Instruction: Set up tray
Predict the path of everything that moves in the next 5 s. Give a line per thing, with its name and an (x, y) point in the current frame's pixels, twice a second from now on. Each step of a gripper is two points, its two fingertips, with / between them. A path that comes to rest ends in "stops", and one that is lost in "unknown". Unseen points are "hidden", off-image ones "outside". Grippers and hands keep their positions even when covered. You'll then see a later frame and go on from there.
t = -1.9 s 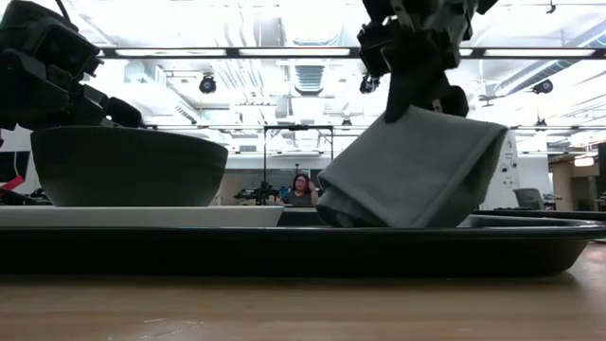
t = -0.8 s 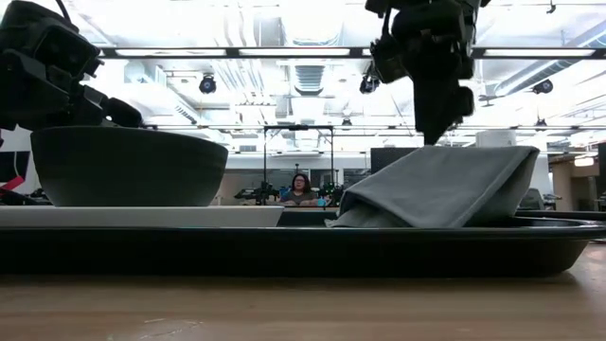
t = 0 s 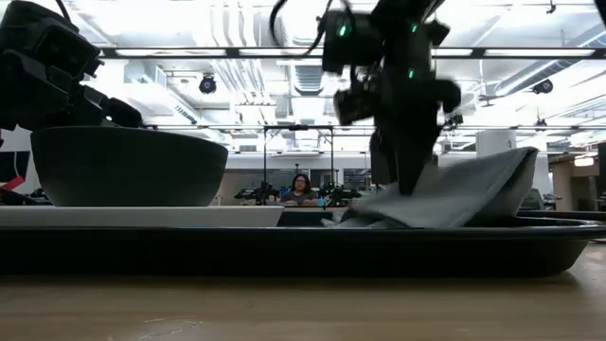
gray cloth napkin: (443, 197) (430, 206) (417, 214) (417, 214) (417, 214) (417, 215) (415, 216) (401, 216) (380, 206) (386, 192) (408, 200)
robot's right gripper: (405, 196)/(398, 200) (379, 228)/(379, 229) (364, 183)/(366, 186) (402, 139)/(387, 138) (466, 203)/(433, 182) (488, 244)/(450, 213) (483, 235)/(454, 211) (462, 230)/(447, 217) (412, 194)/(412, 194) (397, 172)/(397, 172) (450, 202)/(441, 199)

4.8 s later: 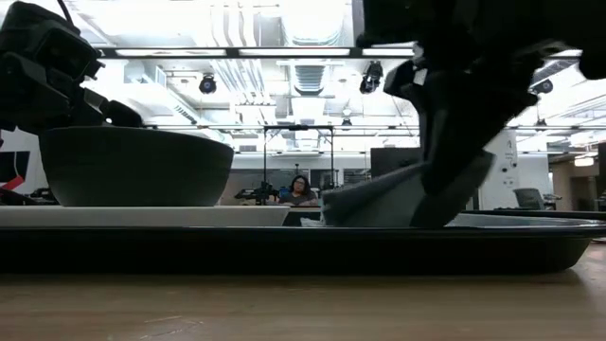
gray cloth napkin: (405, 197) (412, 204) (418, 211) (422, 218) (416, 221) (407, 222) stops
robot's right gripper: (430, 192)/(428, 191) (462, 204)/(438, 199) (422, 164)/(397, 167) (383, 210)/(367, 202) (435, 248)/(415, 235) (396, 248)/(390, 244) (380, 208)/(376, 208) (383, 220)/(376, 216) (419, 240)/(407, 235) (401, 205)/(392, 205) (464, 132)/(455, 143)

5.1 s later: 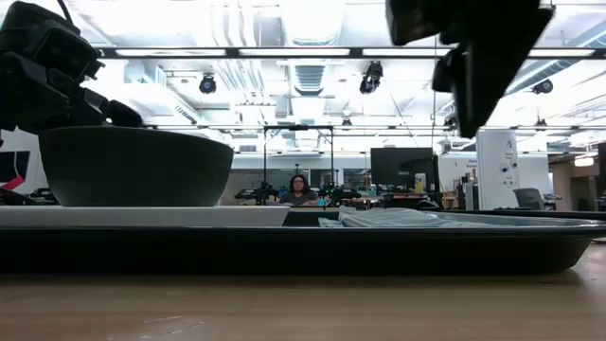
gray cloth napkin: (407, 221) (407, 221) (407, 221) (407, 221) (407, 221) (400, 221) (383, 221) (365, 222) stops
black tray: (290, 244) (290, 244) (290, 244) (290, 244) (290, 244) (283, 245) (267, 247) (250, 248) stops
gray-green bowl: (136, 167) (136, 167) (136, 167) (136, 167) (136, 167) (130, 167) (114, 167) (98, 167) stops
white plate: (138, 219) (138, 219) (138, 219) (138, 219) (138, 219) (133, 219) (119, 219) (106, 220) stops
silver fork: hidden hidden hidden hidden hidden hidden hidden (581, 241) (588, 203) (595, 165) (482, 152)
robot's right gripper: (480, 126)/(470, 139) (542, 152)/(532, 162) outside outside outside outside outside outside outside outside (469, 150)/(471, 151)

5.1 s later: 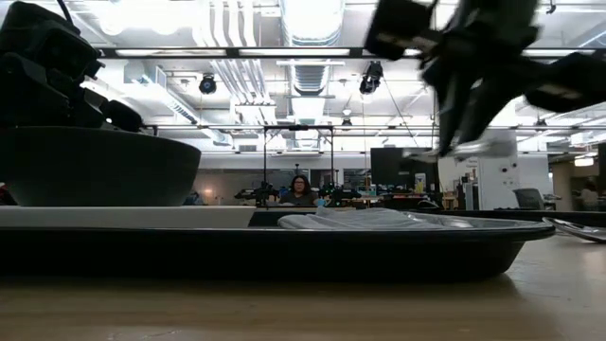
silver fork: (458, 152) (360, 174) (325, 212) (323, 214) (325, 217) stops
robot's right gripper: (447, 159)/(449, 160) (352, 175)/(353, 176) (324, 213)/(326, 213) (322, 215)/(324, 216) (317, 215)/(334, 220) (313, 210)/(337, 218) (341, 157)/(359, 163) (443, 140)/(460, 142) (523, 137)/(541, 140) outside outside

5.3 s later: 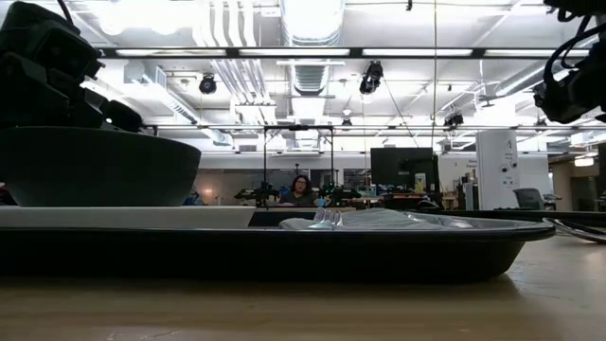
silver knife: (593, 233) (593, 233) (593, 233) (593, 233) (593, 233) (593, 233) (593, 233) (597, 229) (600, 206) (575, 167) (524, 147)
robot's right gripper: outside outside outside outside outside outside outside outside outside (591, 167)/(592, 168) (515, 154)/(517, 155)

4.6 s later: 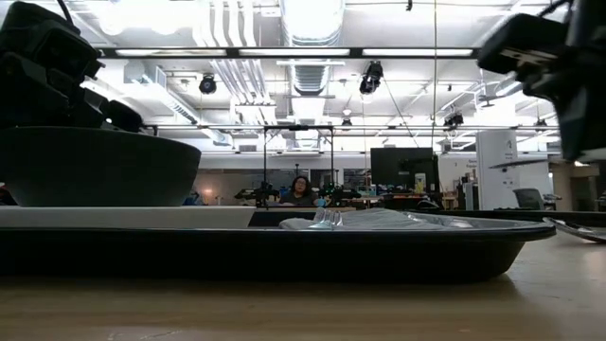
silver knife: (568, 158) (513, 144) (464, 163) (414, 181) (378, 197) (396, 205) (404, 209) (413, 213) (414, 217) (410, 221) (409, 222)
robot's right gripper: (578, 164)/(579, 164) (494, 155)/(496, 155) (403, 173)/(404, 173) (363, 206)/(365, 206) (364, 203)/(365, 203) (383, 211)/(384, 211) (380, 210)/(381, 211) (400, 216)/(401, 216) (401, 219)/(407, 220) (395, 218)/(414, 221) (402, 195)/(433, 198)

